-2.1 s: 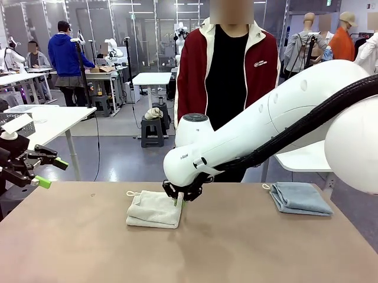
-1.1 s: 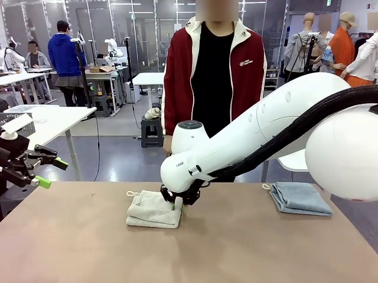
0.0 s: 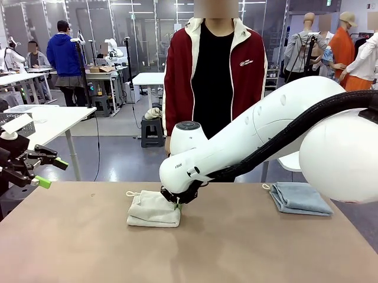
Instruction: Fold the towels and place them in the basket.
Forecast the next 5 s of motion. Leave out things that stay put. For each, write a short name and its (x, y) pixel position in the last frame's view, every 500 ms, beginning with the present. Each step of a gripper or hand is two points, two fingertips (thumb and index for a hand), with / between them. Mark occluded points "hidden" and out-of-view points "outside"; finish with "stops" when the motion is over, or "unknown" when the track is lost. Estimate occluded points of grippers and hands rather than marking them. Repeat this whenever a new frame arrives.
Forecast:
white towel: (154, 209) (158, 208) (179, 205) (206, 203) (219, 198) (229, 194) (242, 188) (265, 181) (281, 179) (291, 182) (298, 184)
hand on the left: (178, 157)/(174, 160) (176, 158)/(172, 162) (173, 159)/(170, 163) (170, 160)/(167, 164) (171, 160)/(169, 164) (174, 159)/(172, 164) stops
robot's right gripper: (178, 209)/(175, 208) (178, 203)/(177, 203) (192, 191)/(192, 191) (214, 178)/(214, 178) (220, 176)/(219, 176) (219, 176)/(218, 176) (246, 165)/(245, 165) (273, 156)/(272, 156) (284, 155)/(283, 155) (304, 164)/(303, 164) (315, 174)/(315, 174)

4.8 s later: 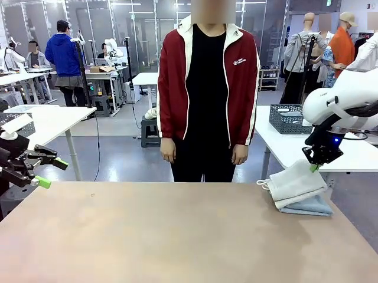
white towel: (297, 183) (301, 186) (300, 188) stops
hand on the left: (175, 158)/(173, 163) (175, 157)/(174, 162) (177, 157)/(175, 162) (178, 157)/(176, 162) (179, 158)/(177, 162) (181, 158)/(179, 163) (187, 159)/(185, 163) (193, 159)/(190, 164) (184, 161)/(181, 165) (167, 167)/(165, 172) (169, 172)/(168, 177)
hand on the right: (232, 161)/(234, 165) (232, 161)/(234, 165) (233, 161)/(236, 165) (235, 162)/(237, 166) (236, 162)/(238, 166) (237, 163)/(240, 167) (243, 164)/(246, 168) (249, 166)/(252, 169) (242, 164)/(244, 167) (229, 162)/(231, 165) (237, 165)/(239, 169)
robot's right gripper: (313, 171)/(312, 171) (319, 178)/(317, 178) (327, 180)/(316, 179) (340, 160)/(321, 158) (359, 151)/(333, 146) (354, 157)/(324, 150) stops

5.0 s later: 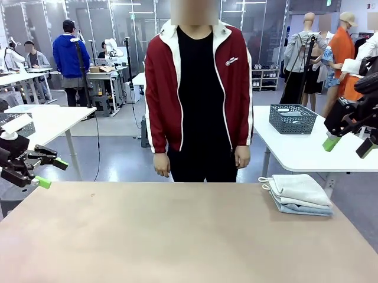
white towel: (299, 190) (299, 190) (299, 190) (299, 190) (290, 187) (266, 173) (263, 132) (285, 112) (293, 111) stops
blue towel: (300, 199) (300, 199) (300, 199) (300, 199) (293, 197) (275, 180) (268, 137) (286, 116) (293, 115) (293, 118) (293, 119)
hand on the left: (169, 172)/(168, 177) (187, 174)/(185, 179) (198, 174)/(196, 179) (200, 172)/(197, 177) (194, 172)/(192, 177) (171, 168)/(169, 173) (176, 169)/(174, 174) (212, 168)/(208, 172) (241, 162)/(236, 165) (242, 162)/(237, 165) (238, 164)/(234, 167)
hand on the right: (237, 165)/(239, 169) (289, 167)/(292, 172) (318, 177)/(325, 187) (311, 189)/(327, 196) (300, 184)/(315, 188) (276, 157)/(286, 160) (268, 120)/(276, 123) (278, 106)/(287, 106) (285, 109)/(292, 110) (293, 105)/(299, 104) (287, 107)/(292, 105)

